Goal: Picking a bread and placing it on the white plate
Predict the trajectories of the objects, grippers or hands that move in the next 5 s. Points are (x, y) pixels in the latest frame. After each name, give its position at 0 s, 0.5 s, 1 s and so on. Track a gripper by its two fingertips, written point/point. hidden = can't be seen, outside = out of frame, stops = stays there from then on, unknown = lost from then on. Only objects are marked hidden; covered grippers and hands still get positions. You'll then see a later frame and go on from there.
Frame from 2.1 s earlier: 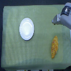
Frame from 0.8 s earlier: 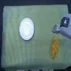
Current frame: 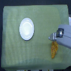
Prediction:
golden bread loaf: (55, 47) (55, 47) (55, 47) (55, 47) (55, 47) (55, 47) (55, 46) (54, 44) (54, 42) (51, 34) (41, 26)
robot gripper: (51, 40)/(60, 41) (52, 42)/(59, 43) (53, 43)/(60, 43) (52, 43)/(59, 43) (52, 43)/(59, 43) (52, 43)/(58, 43) (53, 42)/(57, 42) (53, 40)/(57, 40) (53, 37)/(57, 38) (50, 28)/(54, 28) (39, 19)/(44, 20)

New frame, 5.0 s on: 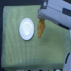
golden bread loaf: (41, 26) (33, 25) (30, 26) (27, 28) (26, 28) (26, 27) (26, 27) stops
robot gripper: (39, 19)/(44, 20) (32, 18)/(36, 19) (28, 20)/(33, 20) (25, 22)/(29, 22) (24, 22)/(29, 23) (23, 22)/(29, 23) (22, 22)/(30, 23) (21, 22)/(30, 23) (24, 17)/(33, 18) (30, 16)/(40, 17) (40, 19)/(50, 20)

